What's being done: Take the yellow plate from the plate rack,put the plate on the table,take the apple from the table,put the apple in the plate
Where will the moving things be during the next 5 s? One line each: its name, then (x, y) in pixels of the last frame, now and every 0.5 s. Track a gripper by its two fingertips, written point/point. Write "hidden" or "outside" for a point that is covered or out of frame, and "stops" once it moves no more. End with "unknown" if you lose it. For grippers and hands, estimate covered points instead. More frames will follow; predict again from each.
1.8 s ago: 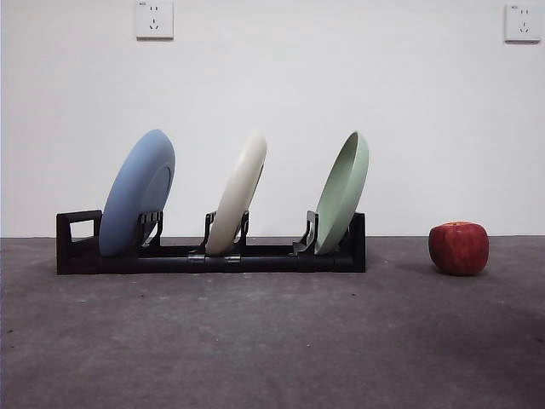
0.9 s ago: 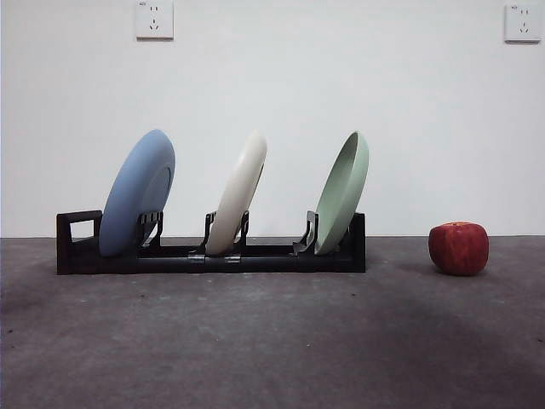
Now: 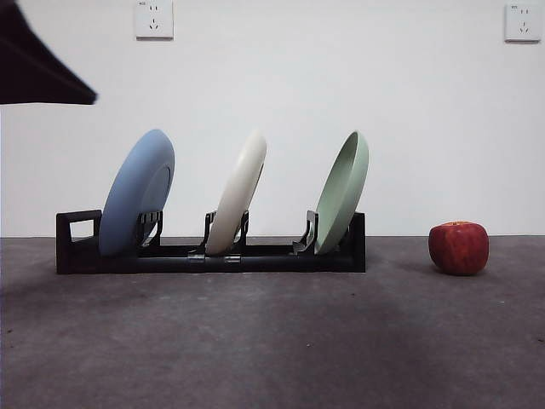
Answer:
pale yellow plate: (237, 193) (237, 193) (237, 193) (237, 193) (237, 193) (237, 192) (239, 175) (219, 73) (215, 24) (221, 77) (227, 238)
left gripper: (92, 103)/(97, 95) (178, 104)/(182, 98) (227, 127)/(237, 118) (235, 160)/(282, 133) (233, 175)/(274, 165) (244, 168)/(260, 168) (248, 141)/(257, 142) outside outside outside (226, 224)/(228, 242)
right gripper: outside (529, 66)/(533, 73) (534, 78)/(538, 84) outside outside outside outside outside outside outside outside

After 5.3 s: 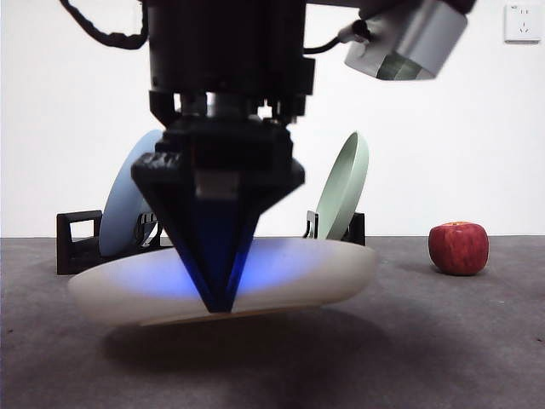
pale yellow plate: (222, 282) (223, 327) (223, 337) stops
red apple: (459, 248) (459, 248) (459, 248) (459, 248) (459, 248) (459, 248) (474, 219) (454, 162) (309, 219) (236, 290) (232, 291)
left gripper: (221, 291)/(220, 311) (253, 252)/(255, 278) outside outside outside outside outside outside outside outside outside
right gripper: outside outside (532, 94)/(537, 99) (493, 129)/(518, 134) (432, 205)/(509, 217) (424, 239)/(493, 248) (439, 216)/(503, 217) (409, 158)/(488, 155) (261, 202)/(354, 213) (186, 273)/(286, 285) (180, 270)/(281, 286)

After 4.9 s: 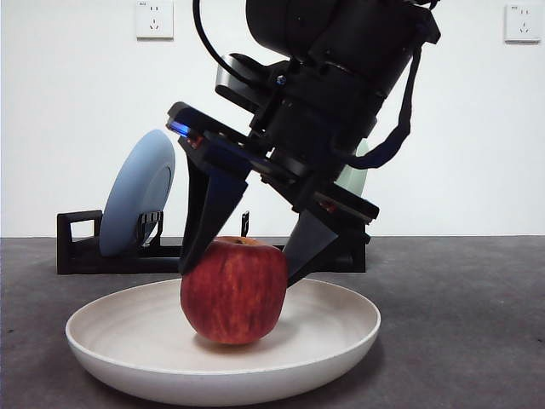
red apple: (233, 290) (219, 297) stops
right gripper: (182, 273)/(282, 286) (167, 250)/(279, 281) (212, 30)/(324, 102) outside outside outside outside outside outside outside outside

